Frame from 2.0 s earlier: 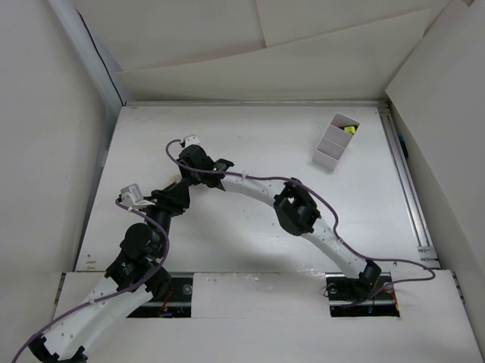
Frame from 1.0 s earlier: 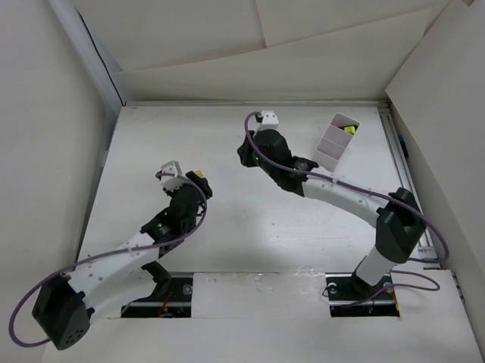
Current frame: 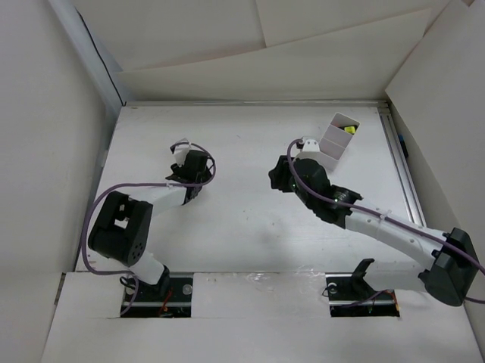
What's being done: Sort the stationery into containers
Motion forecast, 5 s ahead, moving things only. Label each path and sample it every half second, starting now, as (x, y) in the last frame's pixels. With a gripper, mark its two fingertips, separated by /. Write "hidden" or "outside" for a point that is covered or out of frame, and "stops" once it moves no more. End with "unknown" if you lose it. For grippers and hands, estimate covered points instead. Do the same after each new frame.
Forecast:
left gripper: (191, 172)/(205, 177) (192, 173)/(203, 176) (201, 171)/(210, 174) (215, 165)/(224, 169) (236, 157)/(245, 161) (293, 136)/(301, 140) (318, 134)/(326, 139) (324, 137)/(332, 144) (297, 138)/(308, 150) (237, 136)/(253, 155) (195, 146)/(213, 167)
right gripper: (270, 173)/(274, 188) (272, 172)/(276, 187) (277, 174)/(283, 188) (286, 178)/(297, 189) (297, 181)/(311, 190) (316, 182)/(329, 193) (323, 183)/(335, 194) (323, 184)/(335, 194) (321, 185)/(332, 195) (315, 186)/(326, 195) (307, 188)/(319, 196)

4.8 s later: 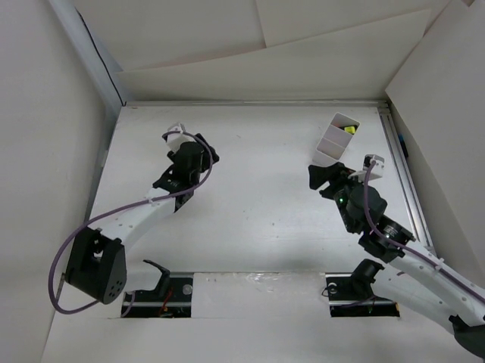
left gripper: (199, 135)/(218, 159) (184, 162)/(201, 177) (172, 177)/(187, 186) (170, 178)/(184, 186) (178, 176)/(190, 183) (228, 174)/(236, 189) (247, 171)/(255, 188) (200, 164)/(220, 172) (178, 171)/(203, 170) (166, 177)/(194, 170) (169, 177)/(198, 171)
right gripper: (311, 188)/(322, 195) (305, 189)/(318, 196) (303, 189)/(317, 196) (302, 190)/(315, 196) (301, 190)/(314, 196) (301, 187)/(314, 194) (298, 184)/(309, 191) (287, 180)/(294, 188) (247, 179)/(258, 184) (218, 179)/(231, 182) (225, 182)/(234, 184)

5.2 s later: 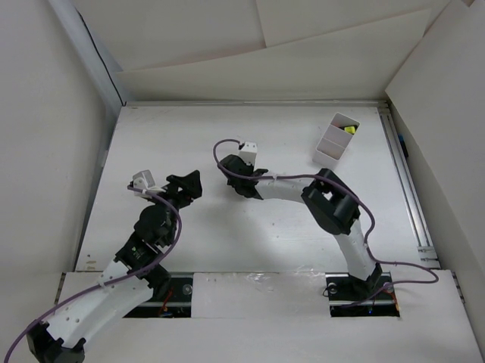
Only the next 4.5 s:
left gripper: (169, 177)/(199, 171) (171, 176)/(201, 172) (176, 175)/(205, 172) (179, 175)/(208, 172) (179, 175)/(208, 172) (177, 175)/(206, 172) (177, 175)/(206, 172) (179, 175)/(208, 173) (185, 174)/(212, 174) (193, 174)/(217, 177)
right gripper: (228, 182)/(237, 185) (243, 173)/(251, 179) (308, 142)/(315, 149) (328, 139)/(333, 145) (329, 137)/(334, 141) (329, 138)/(336, 133) (330, 137)/(339, 129) (327, 133)/(337, 130) (309, 141)/(321, 151) (282, 168)/(299, 177)

